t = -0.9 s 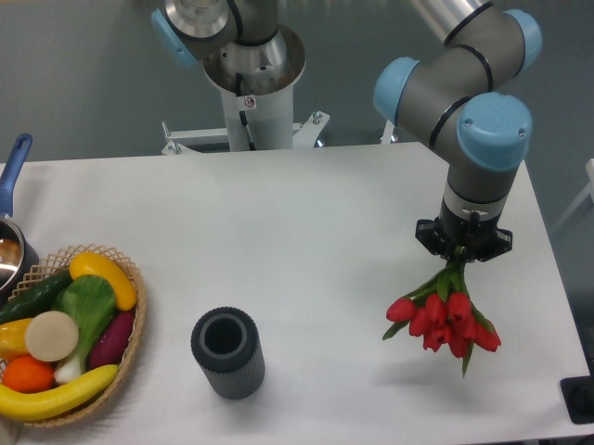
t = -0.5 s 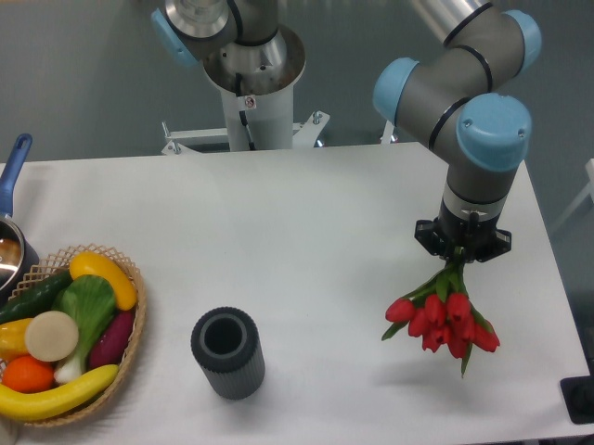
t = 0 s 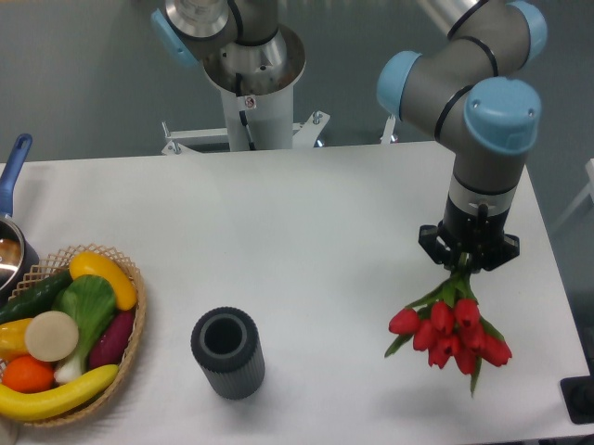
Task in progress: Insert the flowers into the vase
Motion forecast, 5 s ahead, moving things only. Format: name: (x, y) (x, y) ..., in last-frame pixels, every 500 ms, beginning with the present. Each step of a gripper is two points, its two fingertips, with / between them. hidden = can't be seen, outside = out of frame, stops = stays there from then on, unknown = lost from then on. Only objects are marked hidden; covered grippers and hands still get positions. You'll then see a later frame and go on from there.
red tulip bouquet: (451, 326) (424, 350) (319, 293) (213, 236) (197, 239) (179, 261) (168, 278) (167, 300) (165, 311) (175, 324) (190, 335)
gripper: (460, 274)/(460, 274) (425, 313)/(425, 313) (316, 297)/(316, 297) (239, 261)/(239, 261) (219, 271)/(219, 271) (204, 288)/(204, 288) (188, 294)/(188, 294) (196, 319)/(195, 319) (191, 324)/(189, 320) (200, 338)/(196, 331) (219, 353)/(195, 314)

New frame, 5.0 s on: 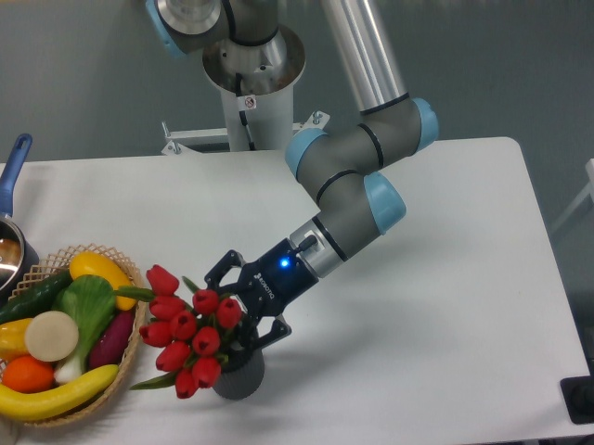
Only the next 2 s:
gripper: (219, 353)/(195, 314) (223, 353)/(196, 310) (231, 348)/(201, 303) (277, 308)/(236, 263) (408, 275)/(352, 246)

